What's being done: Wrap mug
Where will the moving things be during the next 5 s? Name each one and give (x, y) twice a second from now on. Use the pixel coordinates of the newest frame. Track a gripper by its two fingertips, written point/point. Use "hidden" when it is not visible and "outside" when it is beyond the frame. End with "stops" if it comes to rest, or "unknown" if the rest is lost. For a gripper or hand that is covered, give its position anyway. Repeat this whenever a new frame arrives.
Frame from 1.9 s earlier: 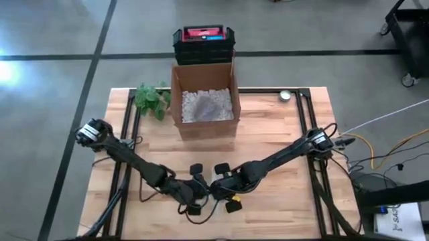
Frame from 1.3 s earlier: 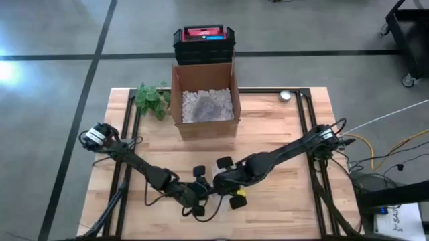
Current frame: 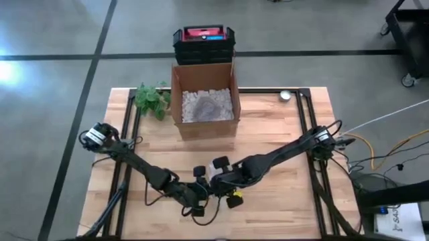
right gripper: (212, 181)/(214, 185) (213, 184)/(214, 187) (213, 186)/(215, 190) (214, 188)/(215, 191) (213, 187)/(215, 190) (213, 185)/(214, 187) (211, 183)/(212, 186) (214, 181)/(215, 184) (211, 182)/(213, 185) (214, 180)/(216, 185) (220, 179)/(225, 188)

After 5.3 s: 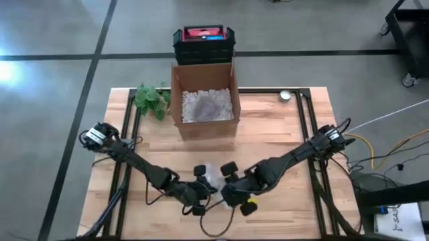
bubble-wrapped yellow mug: (216, 181) (215, 181) (214, 179) (211, 149) (204, 80) (203, 85) (199, 93) (197, 93) (194, 96) stops
left gripper: (218, 189)/(218, 191) (218, 189)/(218, 191) (205, 184)/(205, 186) (187, 175)/(187, 177) (173, 165)/(173, 167) (176, 169)/(176, 170) (176, 170)/(176, 171) (177, 169)/(177, 171) (178, 163)/(178, 164) (177, 158)/(177, 159) (176, 154)/(176, 155)
right gripper: (221, 183)/(227, 193) (219, 187)/(223, 192) (219, 186)/(222, 190) (217, 158)/(219, 161) (208, 90)/(209, 94) (203, 87)/(206, 90) (199, 91)/(202, 95) (200, 92)/(205, 98) (219, 100)/(221, 107) (235, 117)/(235, 124) (249, 136)/(249, 139)

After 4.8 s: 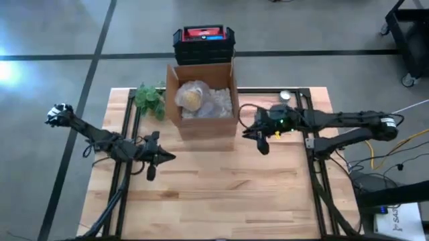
left gripper: (176, 156)/(176, 157) (176, 150)/(176, 152) (176, 146)/(176, 147) (176, 145)/(176, 146) (176, 145)/(176, 147) (177, 149)/(177, 151) (174, 147)/(174, 148) (171, 138)/(171, 139) stops
right gripper: (243, 132)/(243, 137) (257, 140)/(257, 142) (264, 141)/(264, 143) (268, 138)/(268, 139) stops

